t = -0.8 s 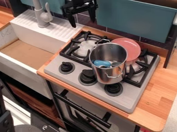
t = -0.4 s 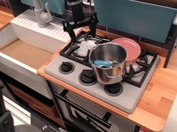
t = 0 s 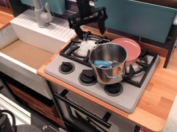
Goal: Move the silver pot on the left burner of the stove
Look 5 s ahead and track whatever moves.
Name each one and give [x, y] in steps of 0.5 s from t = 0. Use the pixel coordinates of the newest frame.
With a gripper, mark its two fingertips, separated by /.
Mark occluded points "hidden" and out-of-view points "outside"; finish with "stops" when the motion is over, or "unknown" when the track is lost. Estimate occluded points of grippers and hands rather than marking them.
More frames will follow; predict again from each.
silver pot: [108, 63] [108, 63] [108, 63] [108, 63] [109, 62] [100, 45] [92, 33] [84, 29] [84, 29] [86, 32] [86, 32]
blue-handled utensil: [106, 64] [106, 64] [106, 64] [106, 64] [107, 64] hidden hidden hidden hidden [86, 35] [86, 35]
black robot gripper: [81, 39]/[103, 34] [80, 47]/[101, 44] [81, 54]/[103, 52] [85, 61]/[97, 60] [89, 63]/[93, 62] [81, 46]/[86, 45] [74, 34]/[79, 32] [68, 30]/[72, 28] [68, 32]/[74, 30] [69, 35]/[77, 32] [65, 33]/[79, 28]

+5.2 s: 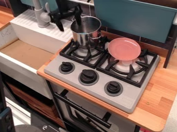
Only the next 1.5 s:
black robot gripper: [62, 31]/[79, 25] [62, 22]/[80, 17] [69, 22]/[89, 16] [82, 27]/[102, 22]

